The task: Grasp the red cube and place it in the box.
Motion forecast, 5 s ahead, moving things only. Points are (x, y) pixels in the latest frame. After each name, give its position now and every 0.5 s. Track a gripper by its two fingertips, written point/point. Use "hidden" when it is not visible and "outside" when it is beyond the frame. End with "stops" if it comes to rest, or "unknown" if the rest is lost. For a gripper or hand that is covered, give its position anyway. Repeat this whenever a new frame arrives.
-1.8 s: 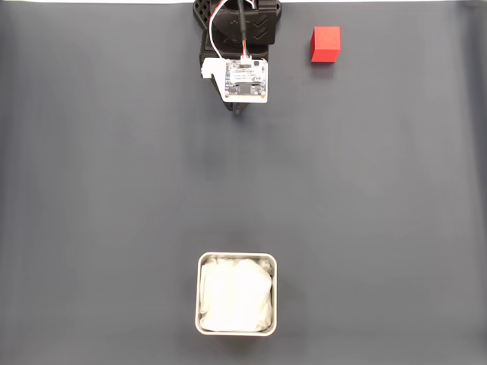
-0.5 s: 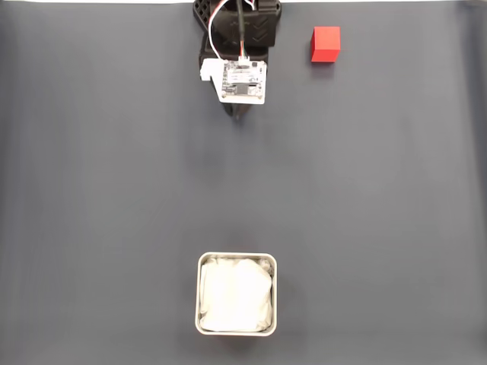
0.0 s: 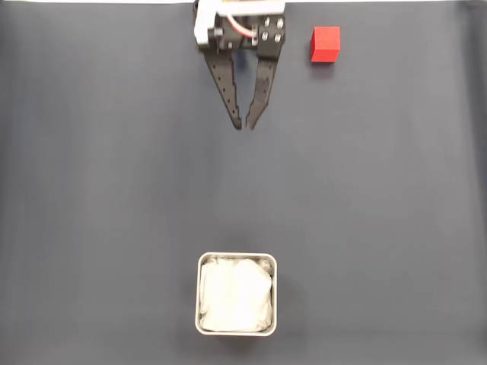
black robot gripper: (238, 129)/(249, 129) (234, 130)/(245, 130) (232, 132)/(244, 133) (255, 136)/(266, 136) (297, 128)/(308, 126) (339, 110)/(349, 106) (369, 83)/(378, 76) (387, 54)/(395, 46) (391, 32)/(398, 24) (386, 16)/(392, 8) (371, 9)/(376, 4)

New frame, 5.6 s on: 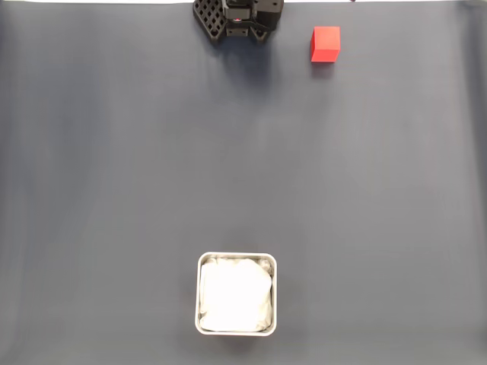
red cube: (325, 44) (325, 44) (325, 44) (325, 44) (325, 44) (325, 44) (325, 44) (325, 44) (326, 47) (329, 51) (339, 49)
black robot gripper: (353, 1)/(356, 0) (341, 18)/(343, 0) (335, 36)/(336, 3) (333, 50)/(332, 11) (328, 59)/(327, 19) (325, 63)/(324, 24) (324, 66)/(323, 27) (326, 67)/(324, 30) (328, 67)/(327, 36) (331, 67)/(330, 41) (339, 66)/(341, 39)

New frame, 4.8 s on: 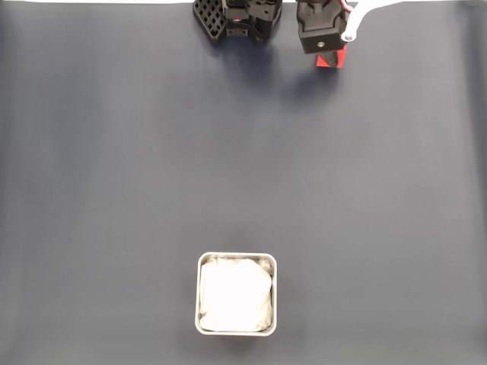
red cube: (331, 50) (349, 57) (366, 79) (375, 118) (365, 165) (334, 207) (291, 243) (254, 271) (240, 284) (237, 290) (235, 293)
black robot gripper: (333, 67)/(333, 40) (349, 74)/(355, 47) (362, 97)/(376, 70) (365, 136)/(389, 110) (350, 184)/(383, 161) (315, 224)/(355, 209) (271, 257)/(314, 250) (233, 282)/(277, 283) (219, 293)/(263, 298) (217, 299)/(260, 304) (215, 302)/(258, 307)

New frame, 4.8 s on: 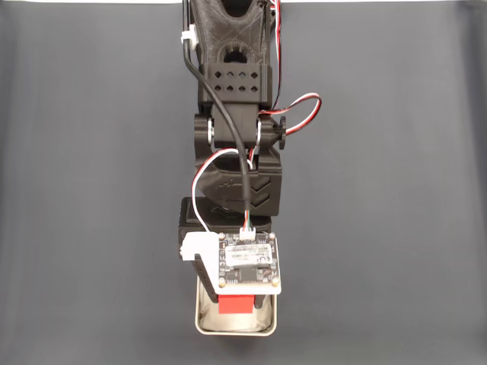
red cube: (236, 294) (235, 293) (234, 294) (243, 312) (233, 294) stops
black robot gripper: (215, 303)/(259, 307) (214, 301)/(257, 306) (213, 303)/(256, 308) (208, 306)/(295, 301) (206, 305)/(302, 297) (204, 301)/(269, 298) (203, 297)/(237, 298) (207, 264)/(221, 268) (221, 187)/(232, 191) (235, 109)/(243, 113) (233, 109)/(240, 113)

